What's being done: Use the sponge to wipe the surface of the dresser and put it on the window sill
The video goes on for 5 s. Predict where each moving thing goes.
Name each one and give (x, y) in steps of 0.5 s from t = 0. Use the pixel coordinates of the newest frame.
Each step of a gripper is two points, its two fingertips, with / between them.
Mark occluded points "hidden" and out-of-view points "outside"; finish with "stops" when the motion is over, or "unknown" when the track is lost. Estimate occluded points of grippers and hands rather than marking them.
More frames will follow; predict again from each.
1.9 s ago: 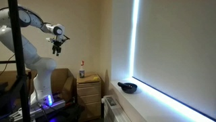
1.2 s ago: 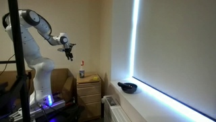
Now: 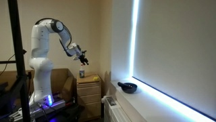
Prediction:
gripper: (88, 65)/(85, 65) (88, 66)/(86, 65) (88, 69)/(84, 69) (93, 72)/(89, 72) (91, 73)/(87, 73) (96, 75)/(91, 75) (96, 76)/(91, 76) (97, 78)/(92, 78) (97, 78)/(93, 79) (97, 78)/(94, 79) (97, 79)/(95, 79)

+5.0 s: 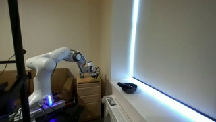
yellow sponge: (95, 79) (90, 79) (86, 79) (81, 79) (84, 79) (92, 79) (97, 79) (95, 79) (88, 79) (80, 79) (79, 80)
gripper: (97, 79)/(95, 79) (96, 79)/(95, 79) (90, 80)/(89, 80) (81, 79)/(80, 79) (85, 80)/(84, 80) (93, 80)/(92, 80) (99, 80)/(98, 80) (96, 80)/(96, 80) (89, 80)/(88, 80) (80, 80)/(79, 80) (79, 80)/(78, 80)

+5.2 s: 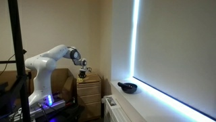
yellow sponge: (81, 80) (88, 79) (93, 79) (95, 78) (99, 76) (101, 72) (104, 70) (108, 69) (112, 68) (116, 73) (119, 78)
gripper: (82, 81)/(81, 81) (89, 80)/(88, 80) (94, 79)/(94, 80) (97, 79)/(96, 79) (100, 77)/(99, 78) (102, 71)/(102, 71) (105, 69)/(104, 69) (111, 66)/(111, 66) (112, 68)/(111, 68) (113, 77)/(113, 77) (120, 80)/(119, 80)

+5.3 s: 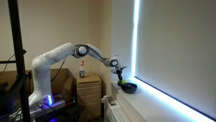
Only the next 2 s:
yellow sponge: (122, 82) (122, 86) stops
gripper: (121, 83)/(121, 83) (122, 87)/(122, 86) (123, 85)/(121, 84) (121, 79)/(118, 76) (119, 70)/(116, 69)

